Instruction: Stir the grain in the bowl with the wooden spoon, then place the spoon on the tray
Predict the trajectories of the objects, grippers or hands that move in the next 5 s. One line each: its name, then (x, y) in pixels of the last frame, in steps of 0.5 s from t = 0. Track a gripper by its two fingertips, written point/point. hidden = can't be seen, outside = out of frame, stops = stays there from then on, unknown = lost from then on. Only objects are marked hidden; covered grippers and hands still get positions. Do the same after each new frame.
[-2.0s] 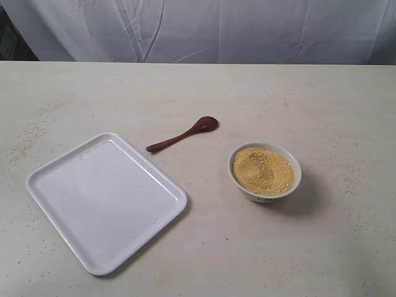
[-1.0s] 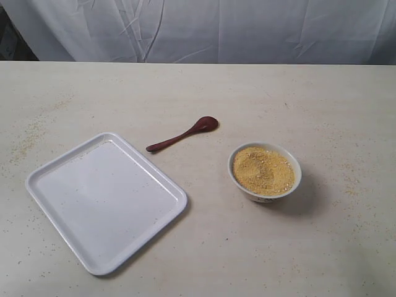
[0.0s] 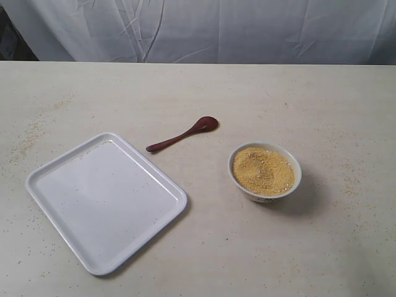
robot's left gripper: outside outside (103, 101)/(103, 101) (185, 101)/(201, 115) (189, 118)/(202, 134) (195, 124)/(202, 133) (197, 125)/(202, 131) (191, 111)/(191, 111) (187, 125)/(196, 135) (184, 126)/(194, 137) (183, 125)/(193, 137)

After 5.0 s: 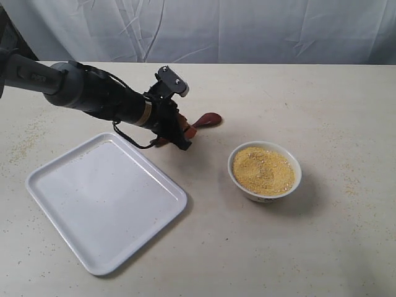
dark wooden spoon: (188, 130) (188, 130) (188, 130) (194, 134) (202, 132) (200, 111) (242, 155) (242, 158) (238, 173) (237, 177) (237, 177)
robot's left gripper: (183, 125)/(193, 137) (176, 117)/(196, 134) (189, 129)/(199, 140) (196, 135)/(198, 138) (204, 130)/(206, 132) (205, 111)/(206, 111) (247, 155)/(249, 155) (248, 158)/(250, 158) (238, 163)/(244, 162) (228, 158)/(245, 158) (242, 121)/(244, 140)

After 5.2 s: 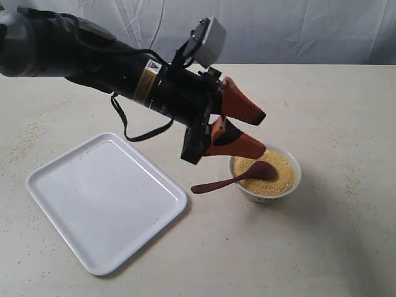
dark wooden spoon: (237, 177) (237, 177) (237, 177) (239, 177) (239, 177) (239, 176) (238, 167) (234, 149) (230, 145) (225, 150) (225, 158)
robot's left gripper: (264, 122)/(261, 155) (219, 94)/(219, 136) (191, 182)/(177, 223) (207, 165)/(194, 203) (217, 167)/(203, 204) (215, 171)/(208, 190) (211, 173)/(209, 180) (215, 143)/(214, 150) (209, 149)/(210, 157) (202, 158)/(205, 165) (192, 166)/(195, 172)

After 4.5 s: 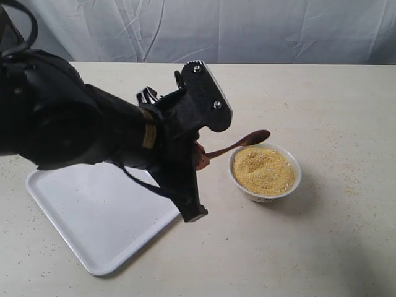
dark wooden spoon: (225, 150) (225, 158) (229, 166) (235, 173) (239, 178) (239, 175) (236, 160) (228, 157) (232, 171) (236, 167) (235, 157)
robot's left gripper: (202, 158)/(205, 165) (192, 166)/(195, 172) (209, 174)/(212, 179) (219, 177)/(222, 183) (222, 188)/(226, 193) (221, 184)/(224, 190) (212, 160)/(215, 165) (207, 163)/(210, 168) (211, 179)/(214, 184) (212, 170)/(214, 176) (212, 162)/(214, 167)

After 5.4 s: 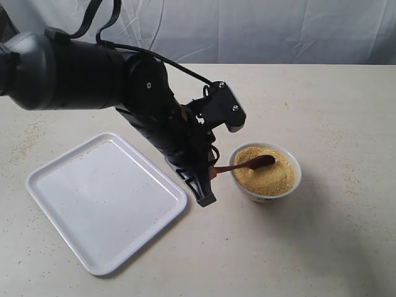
dark wooden spoon: (233, 168) (233, 173) (236, 171) (231, 157) (230, 162) (231, 156) (201, 144) (126, 147) (112, 181) (110, 200) (110, 205)
robot's left gripper: (211, 172)/(213, 178) (210, 179)/(212, 185) (210, 176)/(212, 182) (211, 157)/(213, 163) (208, 167)/(209, 172) (210, 156)/(212, 162) (205, 151)/(207, 157) (98, 165)/(102, 170) (88, 204)/(92, 209) (85, 210)/(94, 222) (81, 177)/(116, 208)

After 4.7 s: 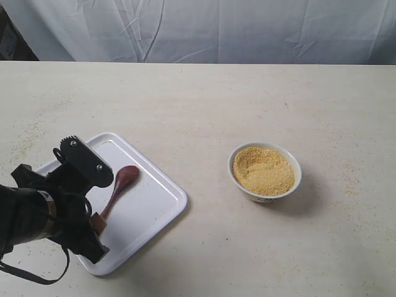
robot's left gripper: (73, 196)/(100, 225) (90, 146)/(112, 161) (46, 151)/(47, 152) (12, 152)/(12, 152) outside outside outside outside stops

